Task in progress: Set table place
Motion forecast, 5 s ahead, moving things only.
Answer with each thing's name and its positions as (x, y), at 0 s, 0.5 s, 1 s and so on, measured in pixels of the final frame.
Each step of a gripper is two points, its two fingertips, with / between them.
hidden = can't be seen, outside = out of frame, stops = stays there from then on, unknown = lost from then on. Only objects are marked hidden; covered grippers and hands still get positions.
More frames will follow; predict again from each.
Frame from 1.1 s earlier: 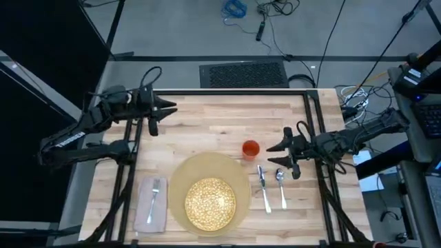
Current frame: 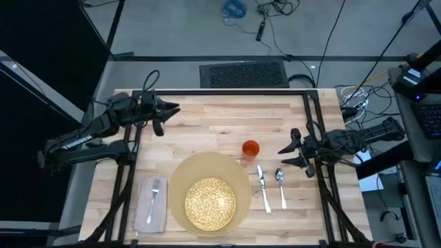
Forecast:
left gripper: (180, 105)/(181, 110) (178, 104)/(179, 108) (175, 108)/(176, 112) (177, 124)/(177, 128) (174, 133)/(174, 138) (167, 132)/(167, 137) (167, 134)/(168, 138) (167, 141)/(167, 146) (170, 148)/(169, 154) (174, 146)/(174, 151) (174, 146)/(174, 151)
right gripper: (280, 162)/(278, 153) (285, 160)/(282, 151) (288, 159)/(285, 150) (288, 159)/(285, 150) (288, 156)/(285, 148) (287, 151)/(285, 143) (284, 154)/(282, 145) (283, 166)/(280, 158) (287, 176)/(282, 168) stops

